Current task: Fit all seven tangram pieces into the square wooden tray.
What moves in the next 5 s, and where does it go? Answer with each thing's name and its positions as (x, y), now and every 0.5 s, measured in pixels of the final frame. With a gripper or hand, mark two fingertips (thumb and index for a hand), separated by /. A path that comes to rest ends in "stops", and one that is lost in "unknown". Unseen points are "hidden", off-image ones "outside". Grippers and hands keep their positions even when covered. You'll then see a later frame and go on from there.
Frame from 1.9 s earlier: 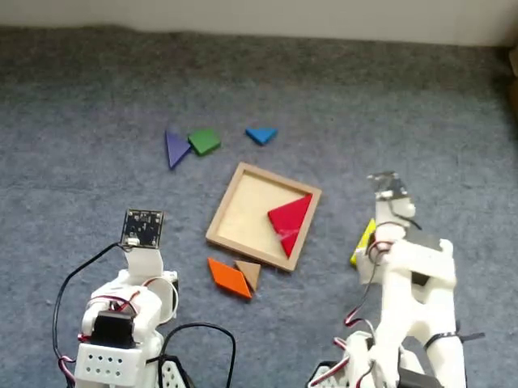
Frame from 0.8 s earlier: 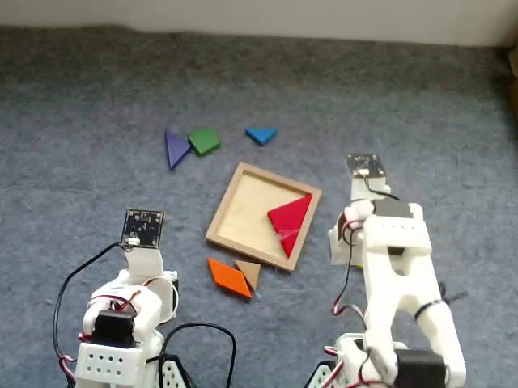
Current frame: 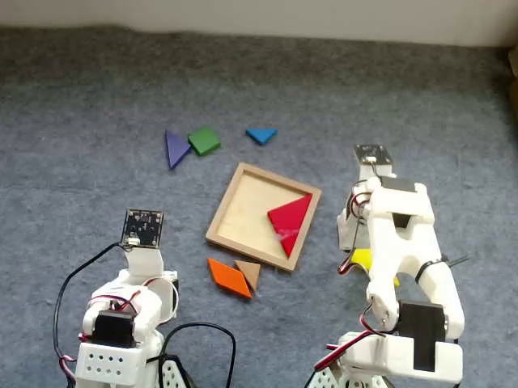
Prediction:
yellow large triangle: (374, 253) (375, 255) (374, 257) (372, 258) (366, 257) (362, 250) (360, 250) stops
right gripper: (349, 251)/(385, 244) (347, 264)/(382, 255) (348, 264)/(382, 255) (346, 262)/(381, 254) (336, 254)/(375, 252) (332, 243)/(373, 246) (328, 248)/(369, 250) (327, 247)/(369, 250) (329, 243)/(370, 249) (331, 238)/(370, 246) (327, 239)/(366, 245)

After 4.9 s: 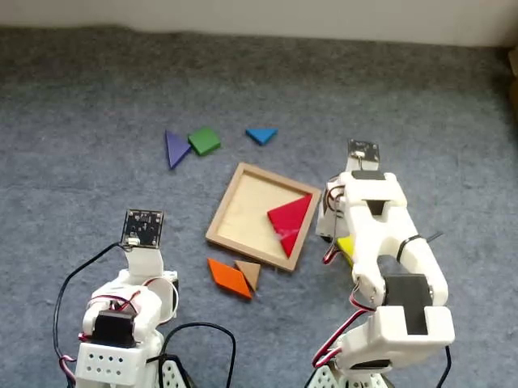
yellow large triangle: (358, 247) (359, 248) (359, 248) (360, 240) (334, 213) (293, 192) (282, 191) (276, 191) stops
right gripper: (326, 239)/(366, 245) (330, 240)/(369, 246) (331, 240)/(369, 246) (337, 232)/(370, 235) (312, 220)/(342, 211) (273, 205)/(299, 185) (263, 209)/(289, 184) (256, 213)/(282, 184) (258, 213)/(285, 185) (268, 217)/(295, 192) (278, 218)/(307, 196)

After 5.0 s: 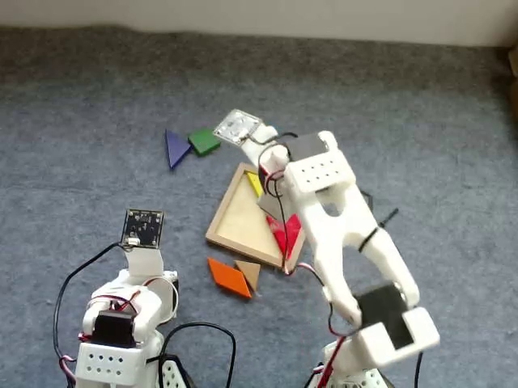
left gripper: (155, 279)/(173, 281) (155, 279)/(173, 281) (155, 279)/(173, 281) (152, 275)/(170, 278) (148, 272)/(166, 275) (133, 237)/(146, 242) (170, 269)/(188, 287) (213, 273)/(222, 308) (224, 266)/(230, 302) (228, 264)/(233, 297) (228, 262)/(232, 288)
right gripper: (278, 218)/(307, 196) (299, 268)/(324, 255) (324, 271)/(341, 268) (331, 264)/(346, 261) (338, 256)/(351, 255) stops

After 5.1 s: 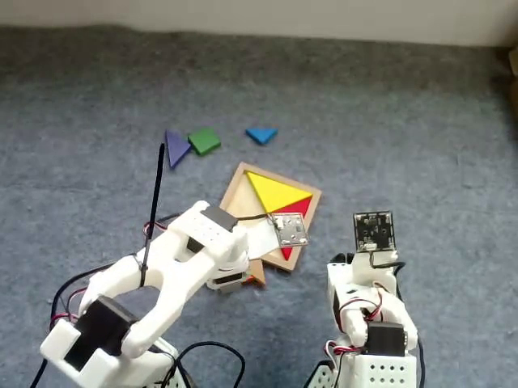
orange parallelogram: (231, 271) hidden hidden (234, 195) (236, 200) (236, 202) stops
left gripper: (228, 262)/(231, 286) (229, 236)/(241, 254) (230, 209)/(250, 222) (223, 194)/(248, 205) (225, 196)/(251, 208) (223, 195)/(254, 209) (223, 196)/(253, 211) (230, 196)/(256, 209) (228, 198)/(255, 210) (227, 196)/(253, 209) (227, 192)/(252, 203)

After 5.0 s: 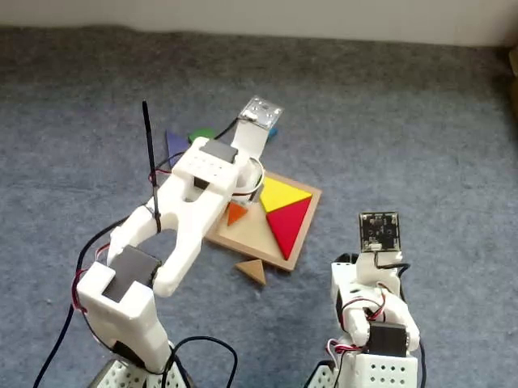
orange parallelogram: (240, 202) (241, 205) (241, 205) (245, 200) (246, 200) (244, 201) (244, 201) (244, 201) (246, 199) (246, 136) (244, 44)
left gripper: (227, 192)/(252, 203) (231, 196)/(261, 209) (230, 201)/(257, 214) (233, 197)/(259, 209) (235, 197)/(259, 208) (234, 199)/(257, 211) (227, 203)/(253, 215) (230, 205)/(257, 216) (234, 202)/(259, 212) (241, 204)/(259, 214) (235, 199)/(253, 207)

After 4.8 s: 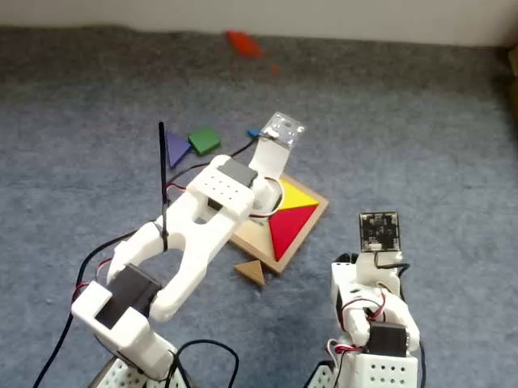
orange parallelogram: (244, 44) hidden hidden hidden (180, 74) (180, 74) (185, 79) (194, 88) (200, 94) stops
left gripper: (247, 211)/(261, 219) (217, 181)/(241, 188) (187, 151)/(221, 157) (180, 130)/(214, 134) (173, 109)/(202, 113) (166, 96)/(190, 99) (165, 102)/(189, 104) (168, 118)/(195, 119) (172, 108)/(202, 106) (181, 108)/(210, 111) (191, 104)/(212, 108)
human hand: outside outside outside (79, 386)/(91, 386) (85, 364)/(96, 376) (98, 354)/(103, 374) (104, 364)/(107, 381) (104, 375)/(111, 385) (111, 373)/(124, 385) (132, 369)/(133, 385) (112, 380)/(120, 386)

